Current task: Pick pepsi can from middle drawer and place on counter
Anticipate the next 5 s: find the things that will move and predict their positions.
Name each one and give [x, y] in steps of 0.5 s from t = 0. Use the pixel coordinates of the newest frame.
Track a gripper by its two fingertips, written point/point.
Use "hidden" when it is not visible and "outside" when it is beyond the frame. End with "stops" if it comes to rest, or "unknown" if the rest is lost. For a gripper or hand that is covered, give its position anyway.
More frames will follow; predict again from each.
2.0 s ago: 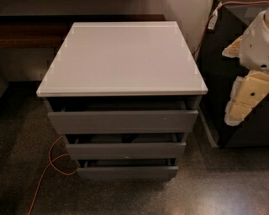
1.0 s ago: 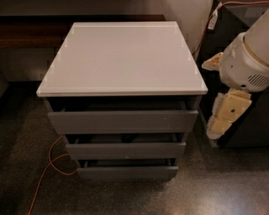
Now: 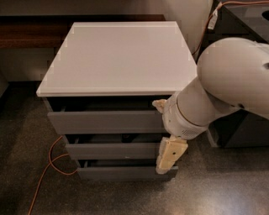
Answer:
robot gripper: [153, 103]/[160, 172] [150, 111]/[159, 178] [146, 119]/[158, 184] [146, 125]/[156, 184] [147, 127]/[155, 181] [145, 129]/[152, 179] [144, 132]/[150, 178] [144, 133]/[149, 178] [144, 135]/[149, 178] [144, 137]/[149, 178] [145, 137]/[149, 176]

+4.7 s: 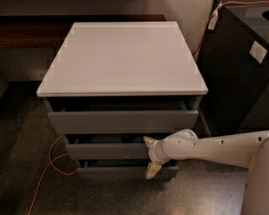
blue pepsi can: [127, 134] [127, 134] [127, 134] [127, 134] [127, 135] [127, 139] [126, 142] stops
grey drawer: [126, 137] [126, 137] [126, 137] [126, 137] [126, 138] [126, 142] [126, 144] stops
robot gripper: [144, 137]/[148, 178] [146, 136]/[149, 174] [146, 137]/[149, 168] [146, 139]/[147, 161] [145, 141]/[145, 154] [146, 146]/[146, 158] [145, 149]/[145, 162] [145, 152]/[145, 163] stops

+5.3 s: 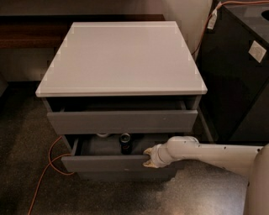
blue pepsi can: [126, 144] [126, 146] [126, 146] [126, 150] [126, 153] [125, 156] [125, 158] [125, 159] stops
grey drawer: [126, 146] [126, 148] [126, 148] [125, 151] [125, 154] [125, 156] [125, 158] [125, 159] stops
white bowl: [103, 128] [103, 129] [103, 130] [103, 133] [103, 136] [102, 138] [102, 140] [102, 141] stops
robot gripper: [144, 152]/[144, 164] [141, 154]/[142, 175] [137, 151]/[137, 191] [134, 157]/[135, 183] [132, 163]/[133, 175] [131, 166]/[132, 178] [130, 169]/[131, 181] [129, 170]/[130, 182] [129, 171]/[129, 183] stops

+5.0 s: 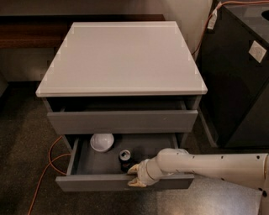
blue pepsi can: [126, 161] [126, 161] [126, 161] [126, 161] [126, 161] [126, 161] [126, 161] [126, 161] [126, 160] [127, 158] [126, 155]
robot gripper: [128, 173]/[129, 184] [127, 156]/[129, 192] [129, 142]/[129, 188] [131, 139]/[127, 182] [133, 137]/[124, 178] [136, 138]/[121, 176] [138, 139]/[120, 174] [139, 140]/[120, 173] [136, 144]/[121, 169] [132, 148]/[122, 163] [128, 147]/[121, 160]

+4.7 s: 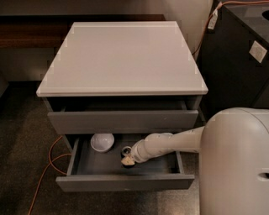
blue pepsi can: [128, 157] [125, 154] [123, 151] [120, 148] [116, 145] [115, 145] [110, 142] [105, 137] [103, 128] [100, 119] [103, 104]
robot gripper: [130, 149]/[122, 162] [127, 146]/[121, 159] [124, 142]/[119, 157] [120, 138]/[117, 155] [116, 134]/[114, 152] [116, 134]/[114, 152] [111, 130]/[108, 150] [106, 124]/[103, 145] [104, 114]/[100, 136] [102, 104]/[98, 126] [106, 87]/[100, 110]

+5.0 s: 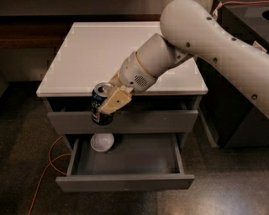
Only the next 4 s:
blue pepsi can: [103, 104] [103, 101] [107, 92] [115, 81] [131, 69] [142, 67] [150, 63] [155, 61] [157, 62]
robot gripper: [106, 87]/[100, 110] [106, 84]/[100, 107] [109, 76]/[103, 98] [118, 65]/[111, 85] [134, 53]/[127, 73] [145, 53]/[139, 69] [153, 49]/[146, 65] [158, 47]/[150, 62] [160, 48]/[153, 63]

